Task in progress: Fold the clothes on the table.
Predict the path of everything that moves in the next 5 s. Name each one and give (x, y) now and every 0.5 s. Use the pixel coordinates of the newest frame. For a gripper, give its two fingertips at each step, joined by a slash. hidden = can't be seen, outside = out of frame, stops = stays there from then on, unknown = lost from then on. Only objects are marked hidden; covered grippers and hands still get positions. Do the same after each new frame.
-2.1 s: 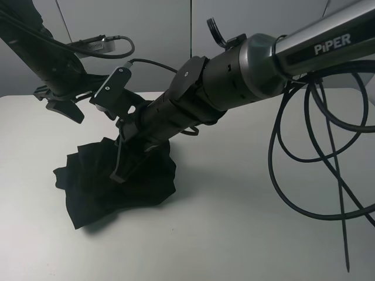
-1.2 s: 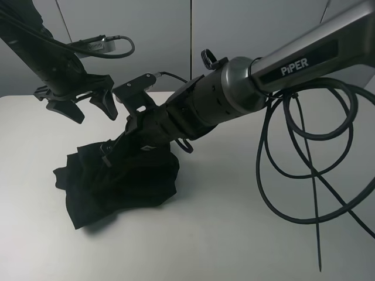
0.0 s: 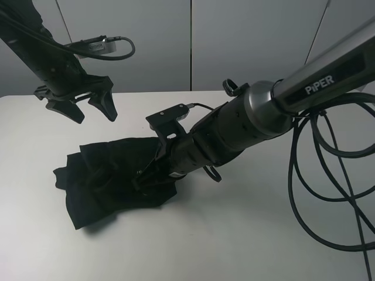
left gripper: (81, 123)/(114, 121) (77, 112)/(110, 111) (38, 70)/(76, 69) (0, 30)/(44, 28) outside outside outside outside outside outside outside
right gripper: (132, 188)/(128, 174) (131, 173)/(128, 161) (161, 135)/(158, 124) (191, 100)/(187, 90) (208, 120)/(210, 99) (222, 91)/(242, 39) (282, 67)/(309, 24) (350, 60)/(373, 19) (338, 94)/(370, 54) (341, 88)/(372, 46) (343, 87)/(374, 45)

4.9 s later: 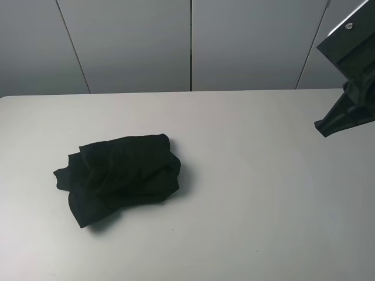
right gripper: (343, 87)/(374, 45) (342, 87)/(373, 46) (331, 86)/(363, 44) (343, 48)/(371, 7) outside (368, 19)/(374, 0) (363, 24)/(374, 3) (349, 57)/(374, 35) (322, 54)/(358, 26) (294, 128)/(326, 79) outside

